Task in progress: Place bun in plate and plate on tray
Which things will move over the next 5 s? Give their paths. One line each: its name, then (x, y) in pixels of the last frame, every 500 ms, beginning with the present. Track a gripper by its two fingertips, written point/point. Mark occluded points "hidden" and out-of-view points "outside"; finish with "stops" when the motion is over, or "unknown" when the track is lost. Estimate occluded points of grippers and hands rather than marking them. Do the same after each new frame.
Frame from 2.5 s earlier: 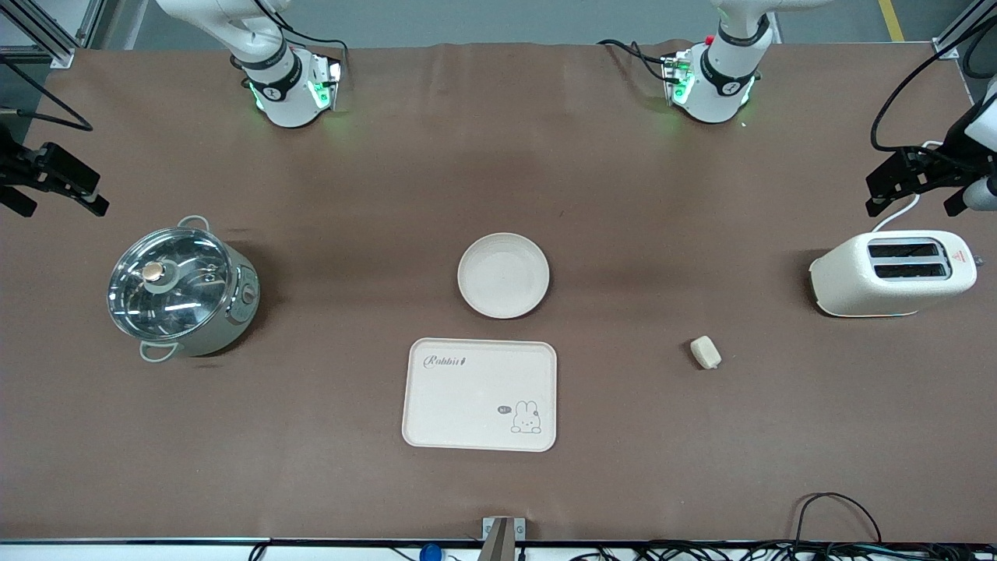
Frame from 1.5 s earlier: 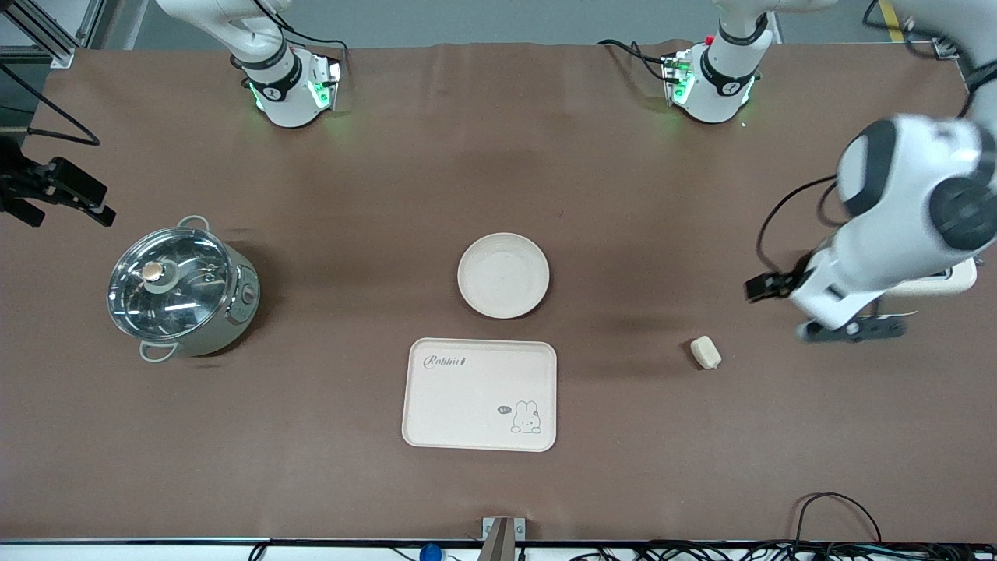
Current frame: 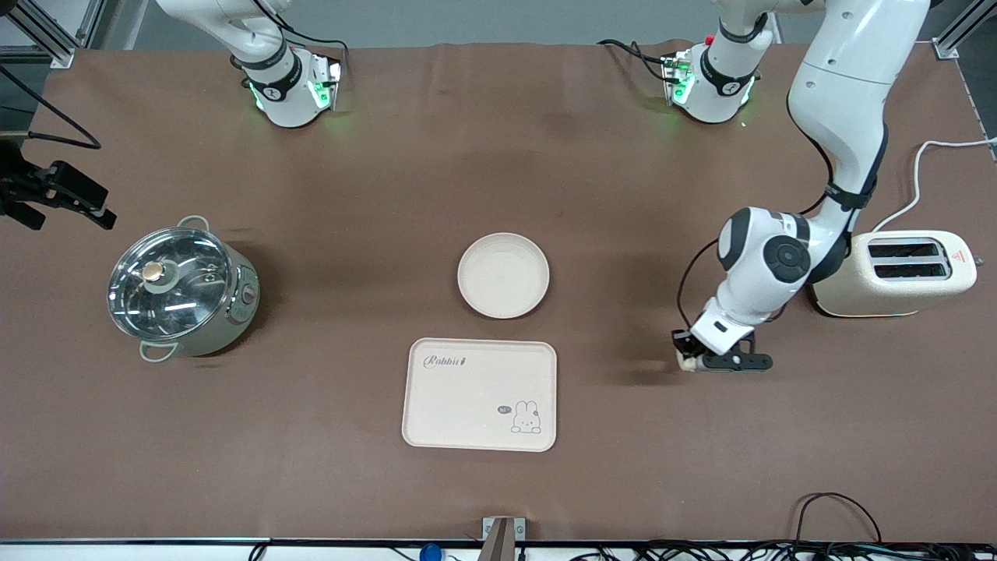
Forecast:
small white bun: (693, 357) hidden hidden hidden hidden (520, 293) stops
robot's left gripper: (686, 357)/(690, 357) (606, 322)/(610, 322) (525, 271)/(530, 270) (500, 267)/(529, 262) (498, 274)/(539, 266) (568, 303)/(617, 298) (744, 314)/(803, 313) (846, 245)/(915, 243) (846, 209)/(913, 207) (852, 213)/(920, 212) (855, 214)/(923, 212)
robot's right gripper: (46, 225)/(112, 225) (45, 225)/(111, 225) (69, 241)/(132, 240) (172, 271)/(228, 263) (253, 297)/(304, 285) (289, 305)/(337, 291) (385, 308)/(419, 296) (438, 297)/(462, 288) (460, 286)/(478, 278) (463, 286)/(480, 279) (468, 286)/(475, 283)

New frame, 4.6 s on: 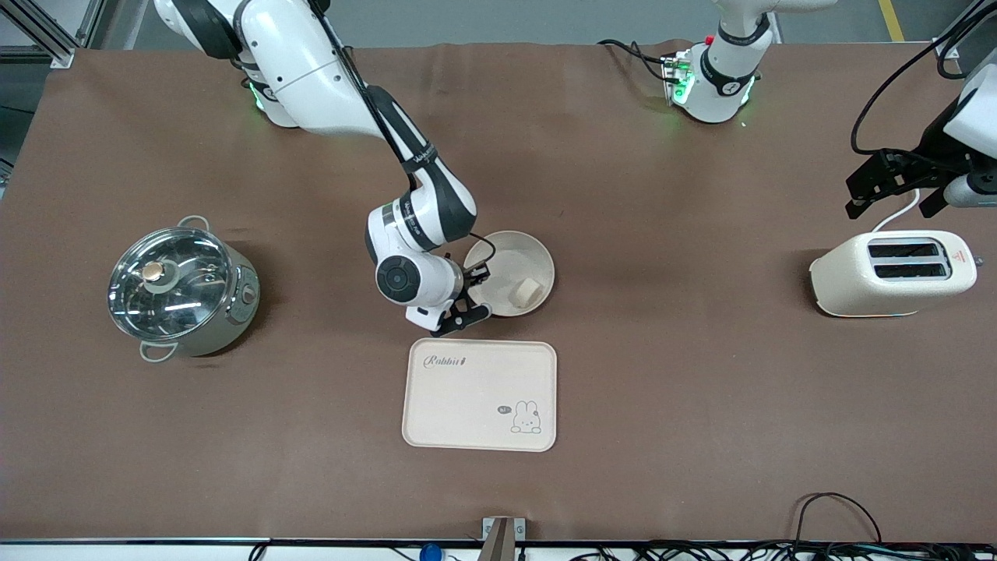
small white bun: (525, 290) (528, 290) (527, 313) (514, 353) (505, 380) (498, 394) (492, 407) (486, 419) stops
round cream plate: (509, 273) (512, 273) (513, 291) (504, 328) (496, 354) (491, 369) (485, 382) (480, 393) stops
robot's right gripper: (466, 286)/(479, 279) (469, 286)/(474, 284) (468, 300)/(470, 300) (455, 331)/(457, 331) (450, 353)/(451, 353) (440, 374)/(442, 374) (434, 382)/(442, 383) (426, 382)/(452, 384) (407, 384)/(444, 387) (341, 378)/(387, 380) (221, 310)/(277, 310)

